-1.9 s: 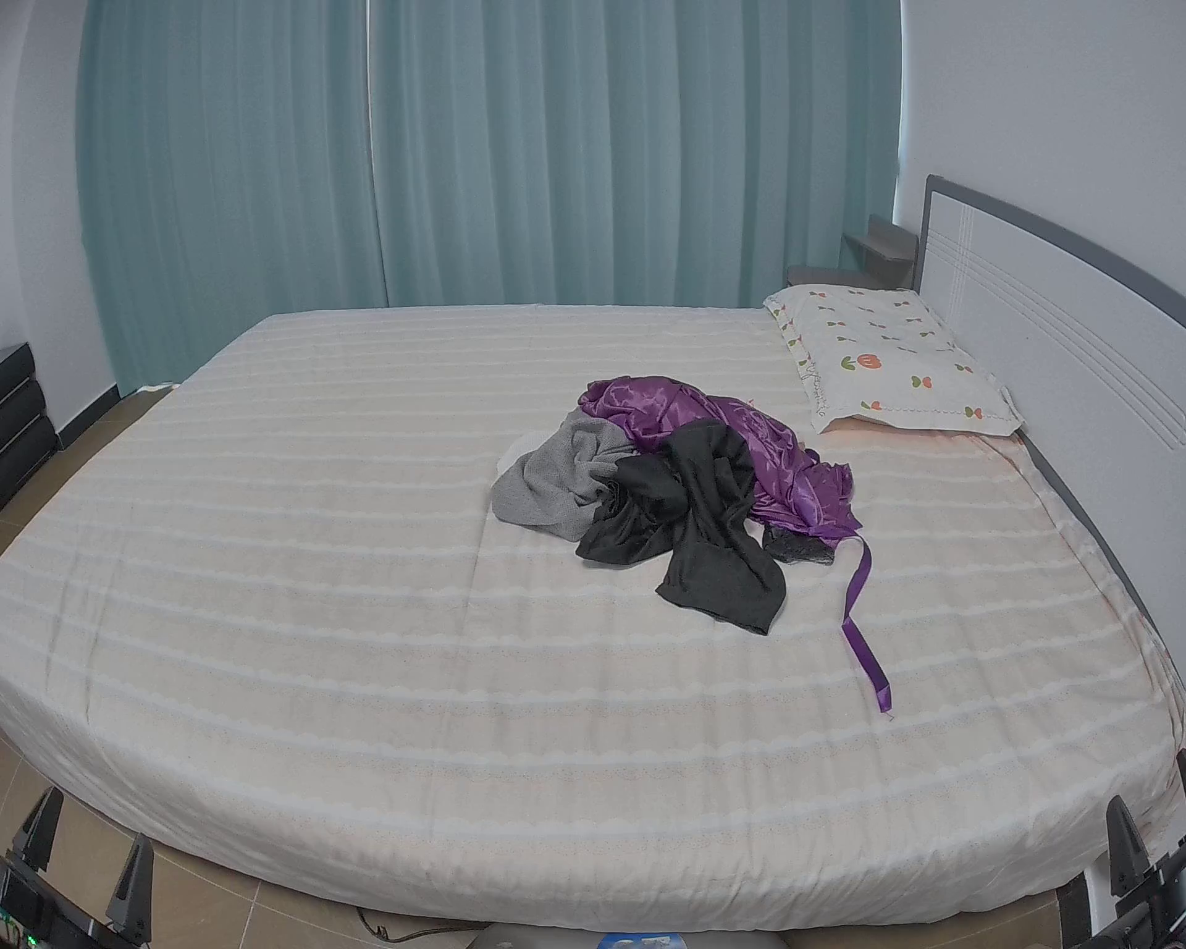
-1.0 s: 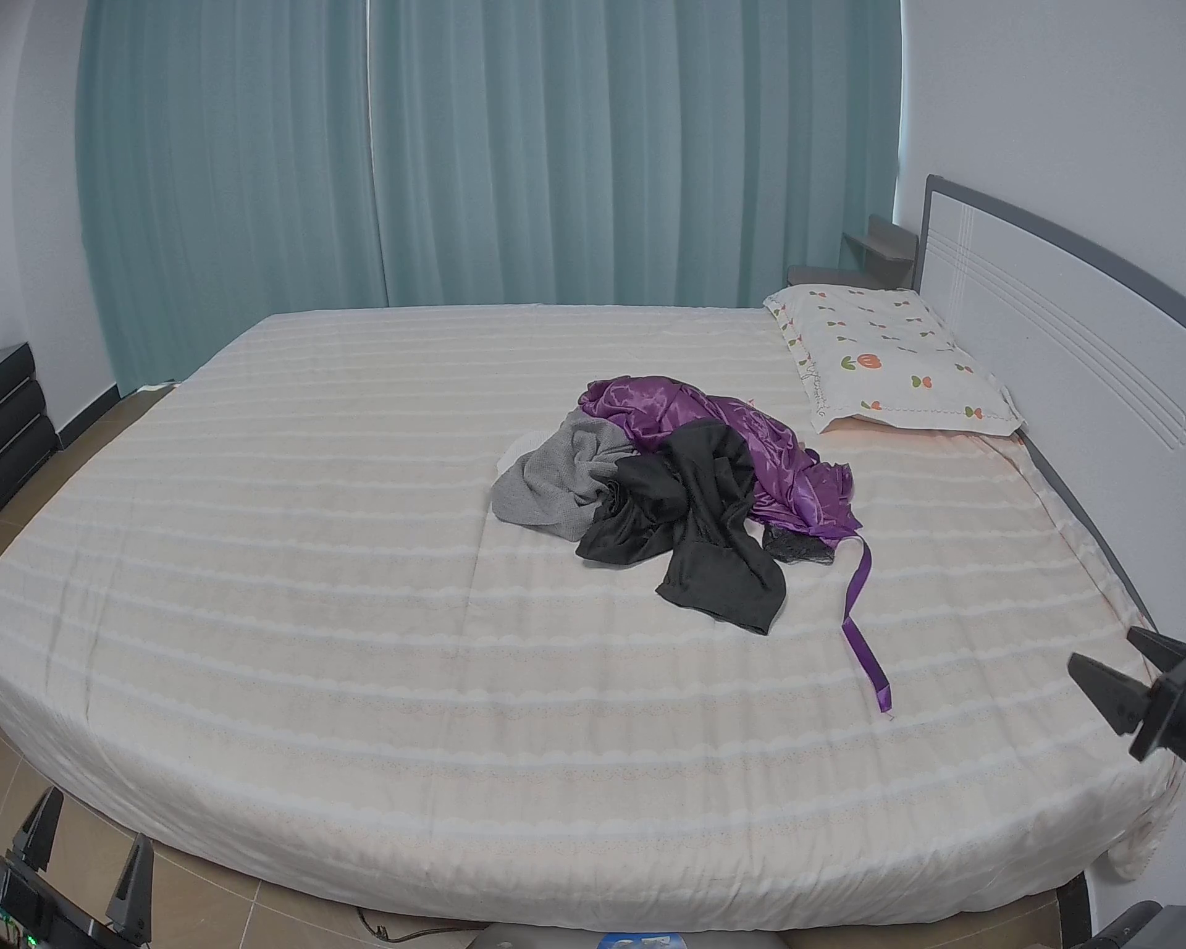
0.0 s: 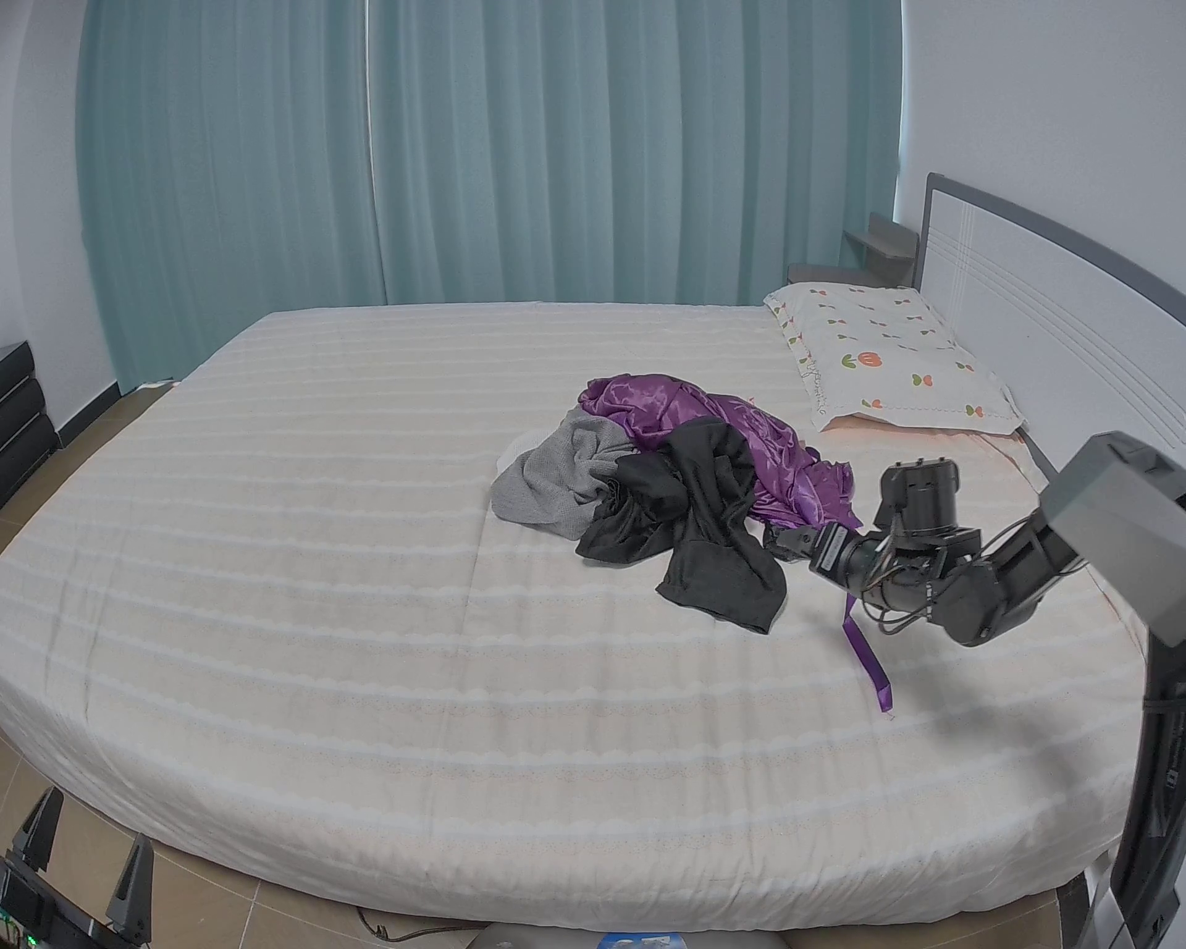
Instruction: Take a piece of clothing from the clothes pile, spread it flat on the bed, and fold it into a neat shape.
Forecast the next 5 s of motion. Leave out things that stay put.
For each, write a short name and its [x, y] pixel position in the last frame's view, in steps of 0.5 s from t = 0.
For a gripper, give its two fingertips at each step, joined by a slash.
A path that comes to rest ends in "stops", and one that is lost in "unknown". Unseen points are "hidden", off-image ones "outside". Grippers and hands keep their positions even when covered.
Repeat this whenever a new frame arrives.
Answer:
black shirt: [693, 523] [693, 521] [693, 520] [696, 523] [703, 533] [711, 543] [718, 549] [722, 550] stops
robot's left gripper: [58, 790]/[141, 836] [58, 790]/[141, 836] [58, 790]/[141, 836] [58, 790]/[141, 836] [58, 790]/[141, 836] [59, 790]/[142, 836] [57, 786]/[146, 840] [1, 703]/[65, 747] [141, 659]/[219, 687] [280, 673]/[368, 696] [422, 687]/[514, 696]
robot's right gripper: [785, 541]/[847, 577] [736, 574]/[793, 607] [726, 588]/[751, 603] [749, 593]/[752, 596] [764, 576]/[767, 578] [793, 506]/[796, 510] [810, 481]/[814, 485] [804, 483]/[807, 487] [818, 491]/[822, 494] [827, 476]/[830, 479] [828, 463]/[831, 467]

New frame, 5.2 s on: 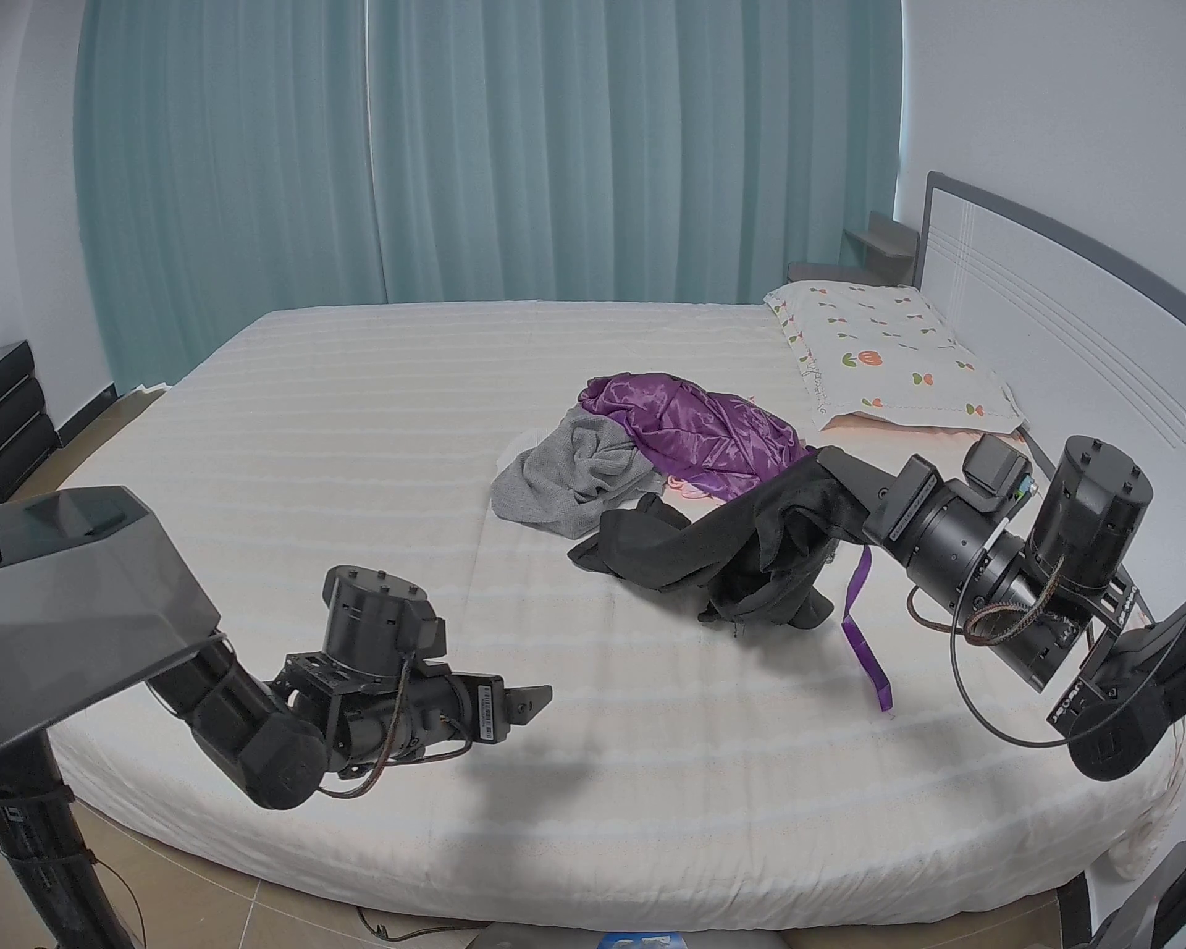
black shirt: [728, 547] [740, 550] [750, 558] [756, 567] [765, 567] [771, 569] [766, 579] [762, 589] [722, 548] [688, 587] [676, 634]
robot's left gripper: [454, 681]/[544, 689] [511, 669]/[600, 677] [536, 661]/[623, 670] [568, 659]/[654, 668] [591, 642]/[673, 649] [625, 637]/[647, 639] [599, 652]/[604, 653] [533, 595]/[538, 594] [422, 448]/[427, 446] [406, 512]/[411, 509] [471, 625]/[476, 622]
robot's right gripper: [827, 458]/[830, 462] [839, 442]/[842, 446] [850, 420]/[852, 424] [839, 398]/[841, 402] [841, 369]/[843, 373] [852, 364]/[855, 369] [881, 369]/[883, 373] [882, 381]/[884, 385] [910, 262]/[914, 266] [850, 404]/[854, 407] [800, 532]/[803, 534]

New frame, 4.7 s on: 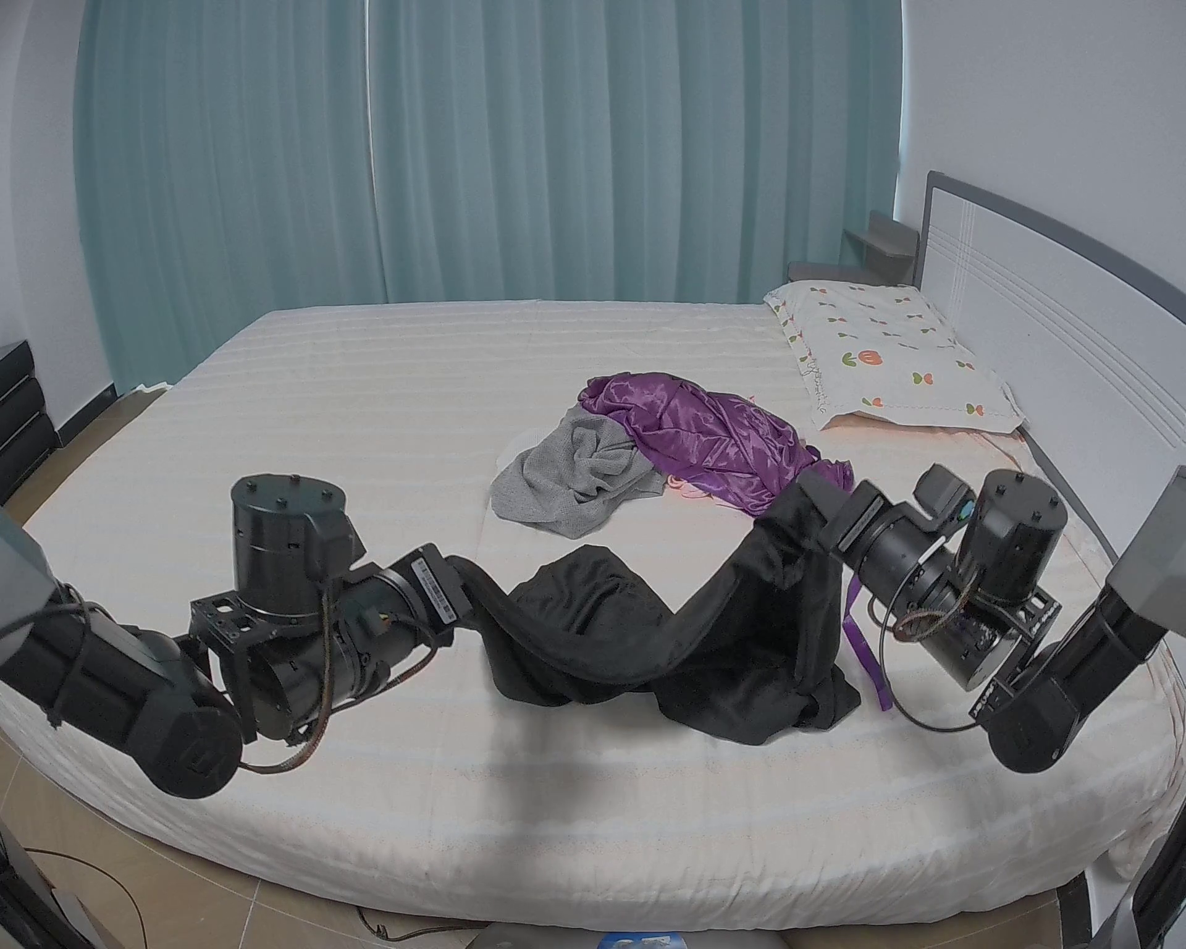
black shirt: [682, 634] [673, 635] [663, 635] [669, 633] [685, 627] [701, 622] [709, 625] [714, 629] [716, 634] stops
robot's left gripper: [449, 573]/[454, 570] [476, 641]/[481, 638] [482, 654]/[486, 652] [480, 640]/[485, 637] [476, 627]/[481, 624] [464, 603]/[468, 600] [460, 595]/[464, 591] stops
robot's right gripper: [808, 478]/[812, 481] [803, 552]/[806, 555] [806, 563]/[809, 566] [806, 553]/[809, 556] [816, 544]/[819, 547] [828, 522]/[831, 525] [828, 521]/[831, 524] [831, 519]/[834, 522] [832, 519]/[835, 522] [836, 517]/[839, 521] [842, 521]/[845, 525]

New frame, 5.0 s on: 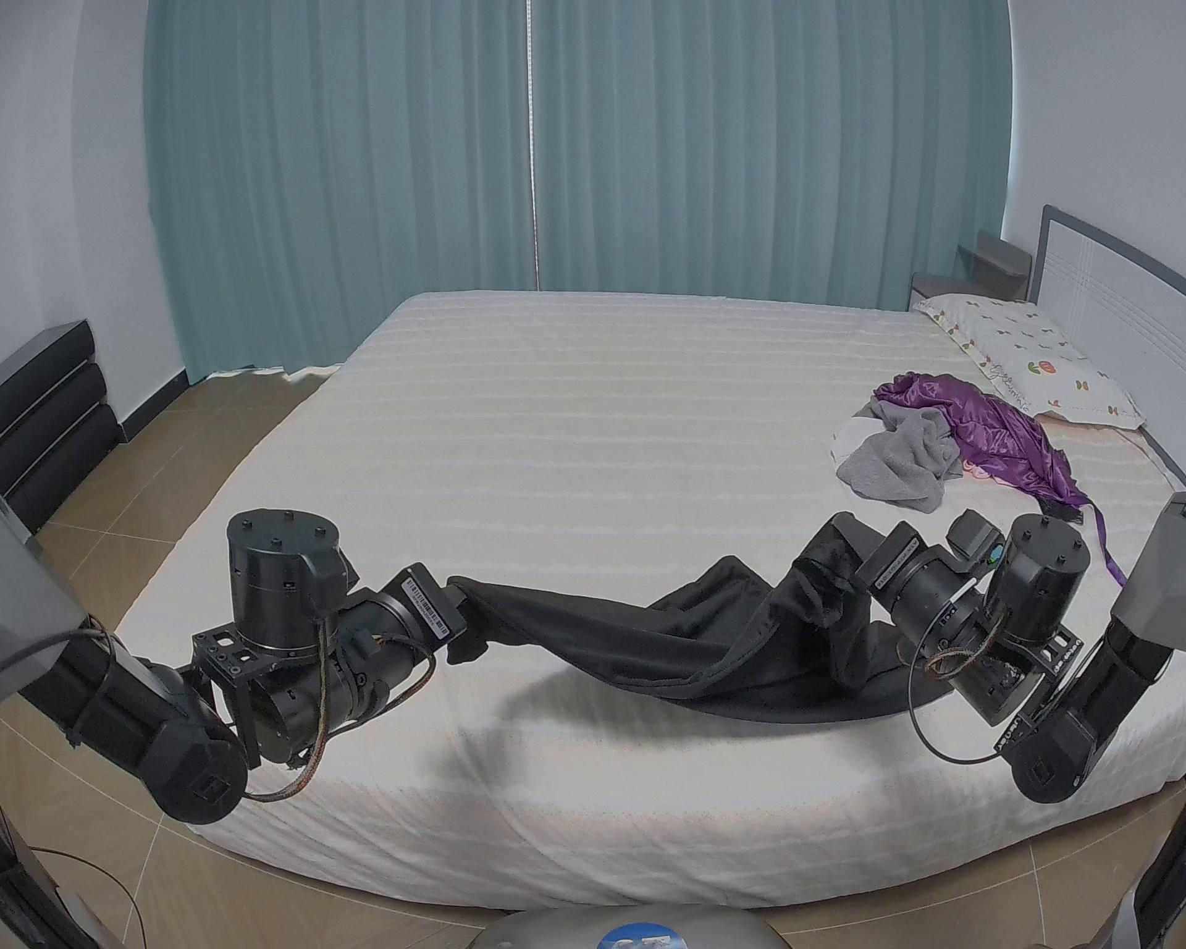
black shirt: [719, 641] [723, 641] [712, 648] [692, 658] [692, 654] [714, 630] [718, 559] [704, 531] [690, 584] [680, 644] [681, 669]
robot's left gripper: [454, 594]/[458, 591] [456, 596]/[460, 593] [457, 598]/[461, 595] [455, 596]/[459, 593] [442, 592]/[446, 588] [409, 585]/[413, 582] [338, 481]/[342, 476] [370, 383]/[375, 379] [428, 419]/[432, 415] [471, 493]/[474, 490] [486, 533]/[493, 527]
robot's right gripper: [842, 521]/[845, 525] [855, 514]/[858, 517] [857, 511]/[860, 514] [859, 510]/[862, 513] [874, 521]/[877, 524] [934, 498]/[936, 502] [1024, 350]/[1025, 355] [975, 239]/[977, 244] [887, 296]/[890, 300] [841, 406]/[844, 409] [819, 463]/[832, 472]

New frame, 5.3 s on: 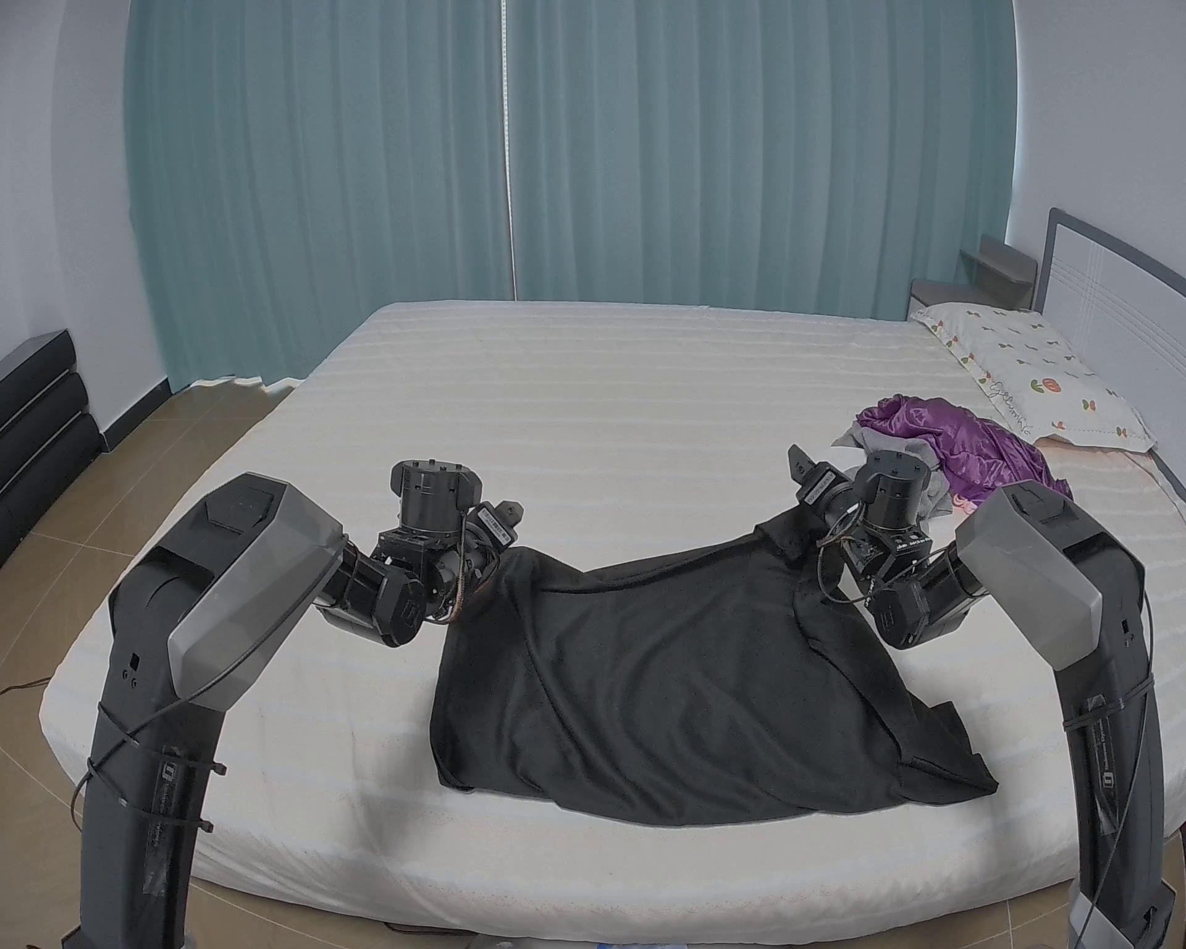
black shirt: [682, 684] [681, 683] [680, 682] [680, 683] [680, 684] [680, 684] [680, 684] [679, 674] [675, 658] [659, 658] [629, 661]
robot's left gripper: [458, 556]/[512, 507] [440, 548]/[492, 496] [419, 609]/[473, 553] [389, 649]/[441, 587] [394, 682]/[444, 613] [396, 699]/[444, 629] [393, 714]/[442, 645] [394, 717]/[442, 648] [397, 712]/[443, 640] stops
robot's right gripper: [803, 451]/[855, 492] [815, 463]/[864, 504] [829, 463]/[875, 508] [841, 484]/[884, 534] [855, 495]/[899, 545] [858, 529]/[905, 579] [846, 580]/[899, 625] [858, 605]/[905, 655] [872, 610]/[914, 662] [869, 612]/[913, 664] [829, 614]/[885, 656]

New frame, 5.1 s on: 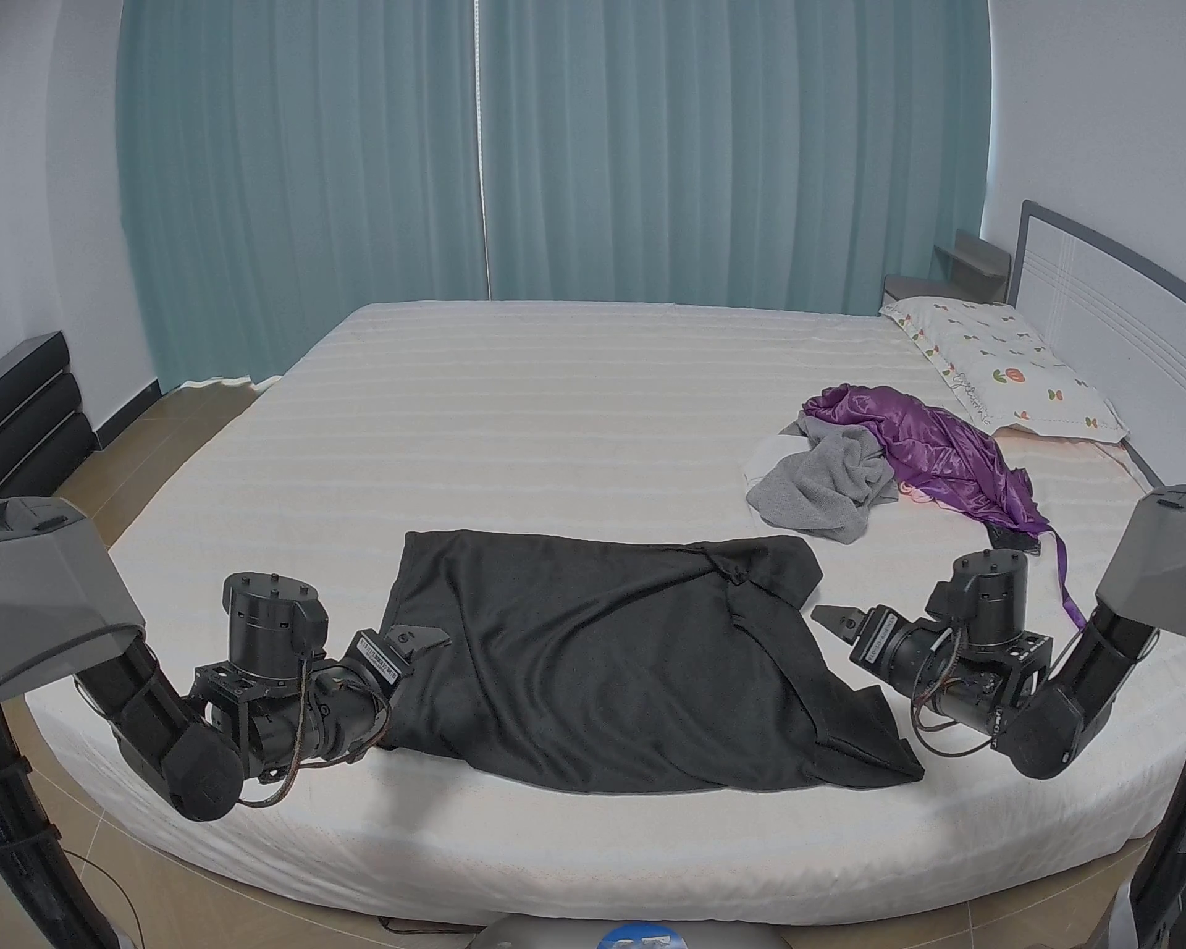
black shirt: [623, 662] [623, 670] [623, 682] [623, 688] [623, 686] [630, 682] stops
robot's left gripper: [397, 709]/[442, 637] [394, 707]/[437, 633] [395, 709]/[438, 635] [395, 710]/[438, 636] [395, 710]/[438, 636] [395, 711]/[438, 638] [395, 711]/[437, 637] [383, 688]/[423, 614] [375, 592]/[415, 525] [384, 561]/[424, 507] [392, 578]/[431, 532]
robot's right gripper: [818, 615]/[877, 654] [788, 628]/[853, 661] [782, 620]/[851, 646] [757, 627]/[829, 645] [739, 632]/[812, 643] [820, 604]/[885, 624] [856, 560]/[912, 590] [820, 553]/[872, 594] [822, 553]/[867, 605] [838, 570]/[876, 627] [830, 577]/[869, 633]

